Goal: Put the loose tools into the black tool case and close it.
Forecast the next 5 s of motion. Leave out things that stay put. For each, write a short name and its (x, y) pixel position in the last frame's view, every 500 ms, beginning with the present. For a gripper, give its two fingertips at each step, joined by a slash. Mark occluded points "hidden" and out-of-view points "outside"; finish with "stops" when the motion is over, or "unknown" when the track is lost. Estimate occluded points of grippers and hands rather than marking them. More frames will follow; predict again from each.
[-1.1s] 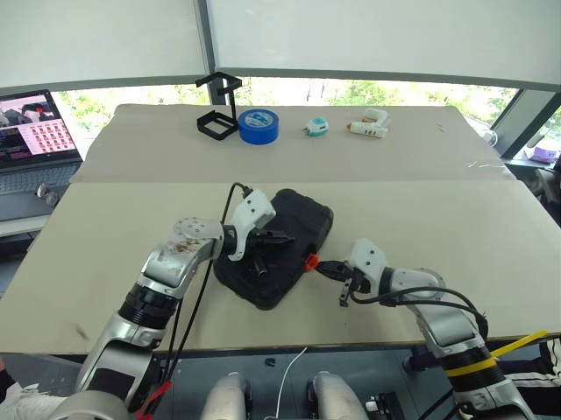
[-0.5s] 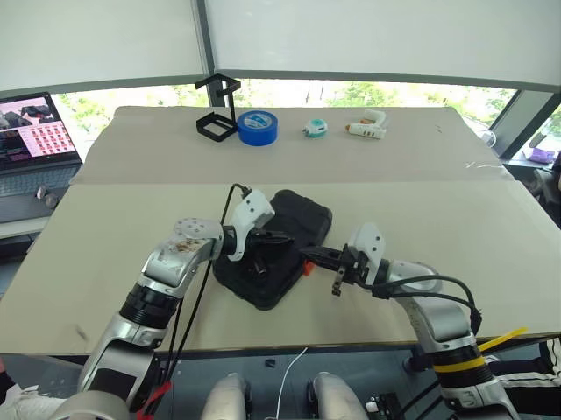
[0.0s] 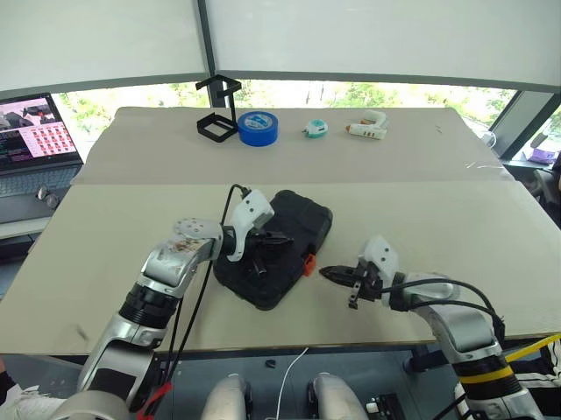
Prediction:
right gripper: (319, 270)/(319, 272) (303, 271)/(303, 274) (308, 264)/(308, 267) (314, 264)/(304, 277) (312, 263)/(299, 277) (313, 264)/(303, 275) (316, 265)/(307, 277) (317, 267)/(307, 278) (317, 268)/(306, 277) (316, 263)/(304, 276) (316, 255)/(301, 273)

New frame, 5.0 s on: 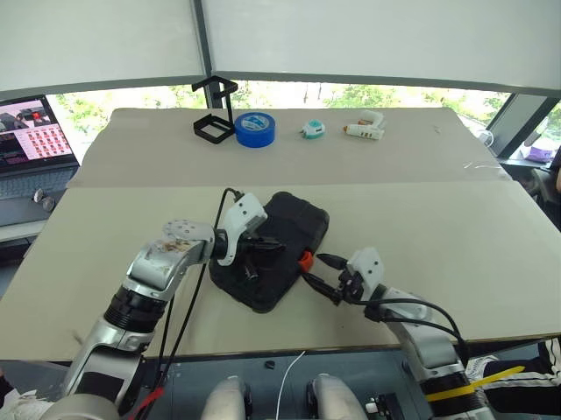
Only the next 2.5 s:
left gripper: (285, 244)/(285, 247) (286, 244)/(286, 247) (287, 244)/(287, 247) (284, 246)/(284, 249) (281, 248)/(281, 252) (259, 240)/(266, 254)
right gripper: (316, 255)/(301, 273) (314, 261)/(305, 270) (311, 266)/(310, 268) (307, 267)/(306, 269) (304, 268)/(304, 271) (321, 264)/(316, 275)

